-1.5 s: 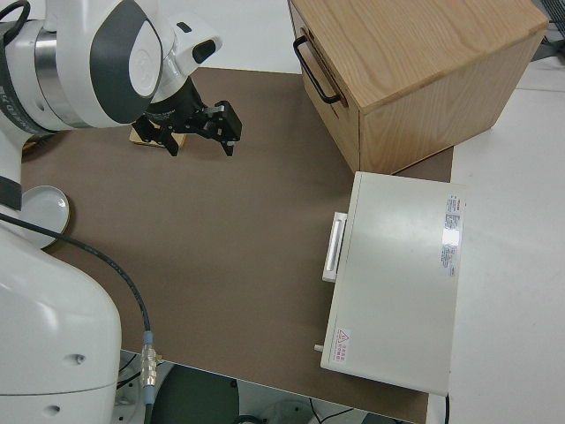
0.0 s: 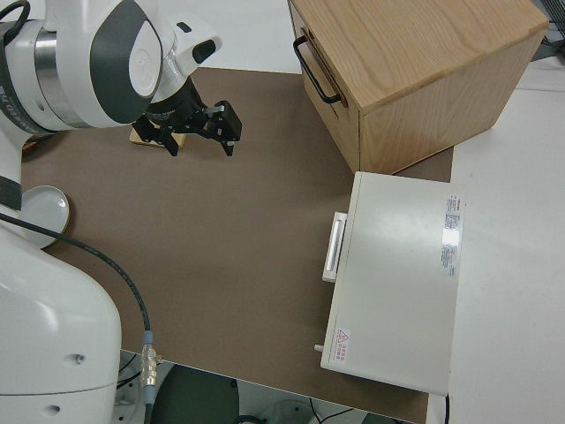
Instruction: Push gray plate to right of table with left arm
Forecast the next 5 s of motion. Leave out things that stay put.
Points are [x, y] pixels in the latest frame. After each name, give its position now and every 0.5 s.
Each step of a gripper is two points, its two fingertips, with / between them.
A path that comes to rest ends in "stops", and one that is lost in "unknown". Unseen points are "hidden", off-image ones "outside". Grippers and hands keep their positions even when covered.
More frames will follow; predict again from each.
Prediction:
gray plate: [40, 218] [40, 218] [40, 218] [40, 218] [40, 218] [39, 219] [37, 220] [48, 222] [87, 223] [132, 223] [172, 224]
left gripper: outside outside [4, 221]/[15, 208] [6, 220]/[15, 210] [9, 219]/[15, 213] [10, 219]/[14, 215] [10, 220]/[12, 216] [23, 222]/[26, 218] [62, 224]/[65, 220] [105, 227]/[107, 222] [143, 230]/[145, 225]

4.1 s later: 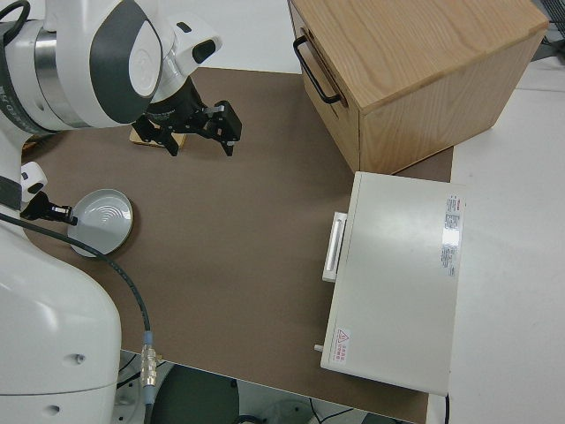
gray plate: [100, 223] [143, 223] [176, 225] [192, 227] [208, 230] stops
left gripper: [74, 224]/[77, 220] [116, 228]/[118, 223] [147, 231]/[150, 226] [164, 235]/[166, 230] [180, 238]/[183, 233] [144, 224]/[158, 220] [108, 209]/[133, 206] [65, 191]/[98, 190] [4, 165]/[32, 167] outside outside

